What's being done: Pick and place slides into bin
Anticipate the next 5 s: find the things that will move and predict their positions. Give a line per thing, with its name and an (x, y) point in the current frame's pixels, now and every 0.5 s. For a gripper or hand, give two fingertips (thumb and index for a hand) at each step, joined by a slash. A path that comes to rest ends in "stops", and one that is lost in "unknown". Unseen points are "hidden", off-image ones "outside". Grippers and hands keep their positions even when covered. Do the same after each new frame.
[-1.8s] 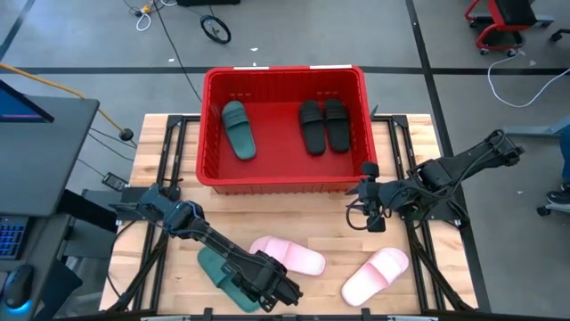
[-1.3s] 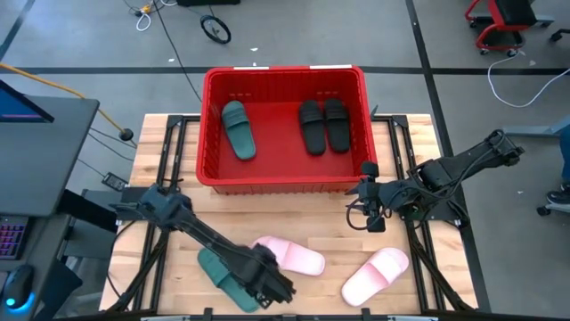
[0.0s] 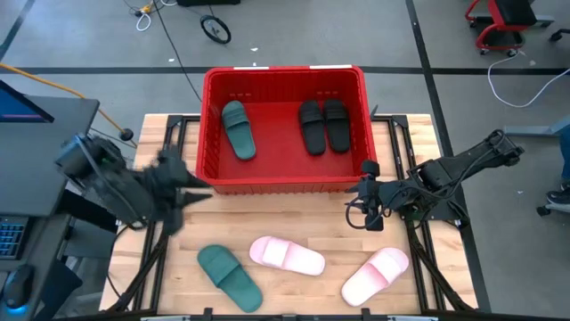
green slide sandal: (230, 278) (230, 278) (230, 278) (230, 278) (230, 278) (230, 278) (230, 278) (236, 284) (254, 275) (258, 197) (260, 130)
robot's left gripper: (211, 187)/(212, 196) (210, 197)/(210, 206) (230, 245)/(227, 251) (231, 250)/(234, 251) (231, 248)/(234, 249) (213, 254)/(221, 259) (211, 261)/(219, 266) (222, 270)/(227, 274) (246, 276)/(247, 277) (247, 194)/(247, 195) (245, 121)/(245, 122)
robot's right gripper: (345, 204)/(345, 193) (344, 204)/(344, 193) (340, 204)/(340, 193) (340, 204)/(340, 193) (340, 204)/(340, 193) (340, 204)/(340, 193) (340, 204)/(340, 193) (340, 204)/(340, 193) (340, 204)/(340, 193) (340, 204)/(340, 193) (332, 197)/(332, 186)

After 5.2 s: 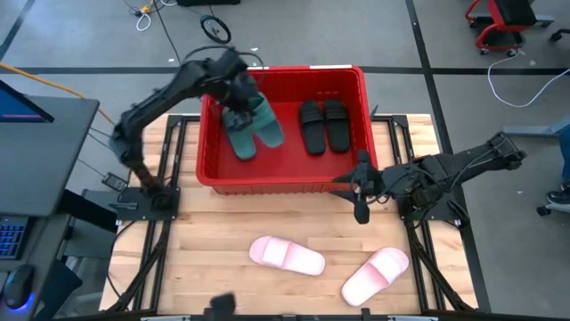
human hand: outside outside outside (233, 296)/(227, 279) (232, 301)/(227, 283) (233, 308)/(229, 289) outside outside outside outside outside
robot's left gripper: (256, 113)/(256, 114) (256, 104)/(257, 105) (261, 108)/(264, 116) (260, 101)/(263, 113) (262, 97)/(265, 107) (264, 77)/(269, 89) (242, 61)/(250, 72) (239, 66)/(246, 76) (239, 66)/(246, 76) (238, 66)/(246, 76) (236, 71)/(243, 80)
robot's right gripper: (330, 192)/(331, 181) (322, 186)/(324, 177) (316, 191)/(319, 182) (310, 166)/(315, 156) (301, 130)/(307, 124) (288, 125)/(293, 121) (273, 120)/(278, 115) (272, 118)/(277, 112) (269, 108)/(274, 102) (272, 109)/(272, 108) (287, 111)/(287, 110)

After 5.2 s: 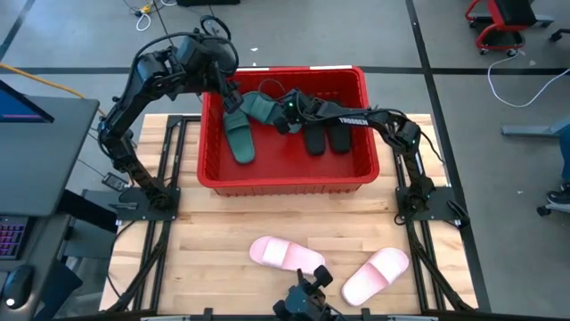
green slide sandal: (270, 111) (270, 111) (271, 112) (264, 123) (264, 128) stops
pink slide sandal: (287, 256) (287, 256) (287, 256) (287, 256) (287, 256) (287, 256) (287, 256) (286, 256) (285, 255) (288, 253) (308, 207)
robot's left gripper: (234, 75)/(241, 83) (234, 76)/(240, 83) (234, 76)/(240, 83) (234, 76)/(240, 83) (243, 89)/(248, 95) (262, 166)/(263, 172) (268, 242)/(276, 250) (252, 247)/(263, 250) (239, 241)/(248, 244) (238, 225)/(246, 227) (252, 209)/(255, 211)
robot's right gripper: (289, 110)/(289, 110) (282, 126)/(282, 126) (296, 107)/(296, 107) (280, 134)/(280, 134) (289, 107)/(289, 107) (330, 169)/(330, 168) (336, 247)/(330, 236) (303, 255)/(297, 245) (288, 260)/(283, 252) (278, 246)/(277, 242) (297, 203)/(297, 202)

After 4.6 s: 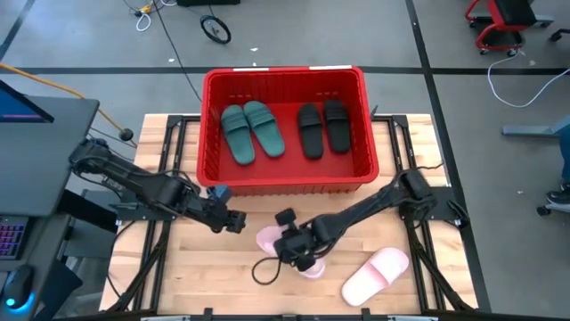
pink slide sandal: (290, 251) (313, 196) (305, 136) (311, 151) (320, 163) (325, 168) (318, 169) stops
robot's left gripper: (238, 224)/(245, 226) (251, 202)/(253, 205) (242, 179)/(243, 183) (241, 182)/(242, 187) (240, 183)/(242, 188) (240, 182)/(242, 187) (241, 180)/(243, 185) (241, 180)/(243, 184) (247, 185)/(250, 190) (253, 199)/(257, 204) (254, 199)/(258, 203)
robot's right gripper: (283, 242)/(283, 241) (307, 182)/(306, 182) (299, 121)/(299, 120) (292, 150)/(291, 150) (312, 154)/(312, 153) (322, 163)/(316, 157) (311, 147)/(306, 136) (363, 223)/(362, 213) (387, 252)/(392, 245) (396, 262)/(401, 256) (392, 262)/(398, 258)

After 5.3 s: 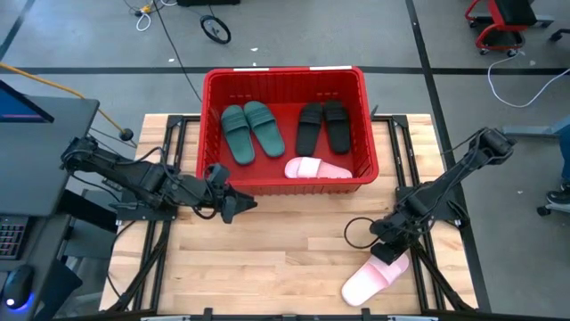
pink slide sandal: (375, 276) (372, 279) (362, 285) (359, 288) (359, 288) (358, 289) (358, 289) (357, 289) (356, 286) (351, 280) (352, 280)
robot's left gripper: (254, 200)/(258, 204) (254, 201)/(257, 206) (254, 211)/(256, 217) (286, 268)/(285, 277) (338, 300)/(337, 311) (345, 297)/(346, 307) (342, 297)/(344, 307) (344, 286)/(346, 295) (347, 270)/(351, 277) (357, 264)/(361, 271) (356, 272)/(359, 280)
robot's right gripper: (388, 266)/(394, 261) (385, 268)/(391, 264) (373, 271)/(378, 267) (369, 273)/(374, 269) (367, 272)/(372, 268) (364, 271)/(368, 267) (361, 269)/(365, 265) (360, 268)/(364, 264) (357, 268)/(361, 265) stops

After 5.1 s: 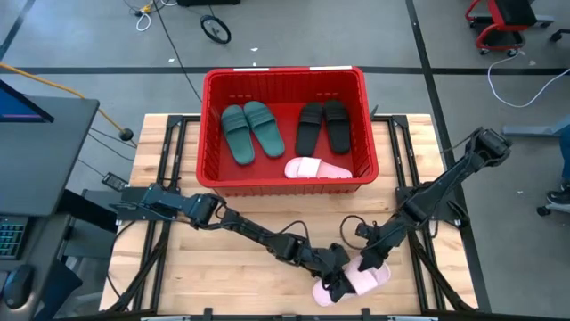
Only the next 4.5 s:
pink slide sandal: (353, 280) (349, 257) (321, 177) (281, 155) (255, 162) stops
robot's left gripper: (355, 281)/(358, 288) (349, 284)/(348, 296) (316, 165)/(316, 181) (312, 133)/(315, 146) (257, 110)/(258, 127) (237, 109)/(239, 125) (228, 120)/(229, 135) (165, 124)/(165, 135) (189, 161)/(186, 171) (205, 174)/(202, 183)
robot's right gripper: (357, 270)/(358, 269) (362, 257)/(362, 257) (342, 182)/(342, 182) (290, 149)/(290, 149) (264, 158)/(265, 157) (264, 158)/(269, 156) (306, 154)/(308, 149) (385, 155)/(385, 144) (378, 186)/(373, 174) (373, 188)/(369, 177)

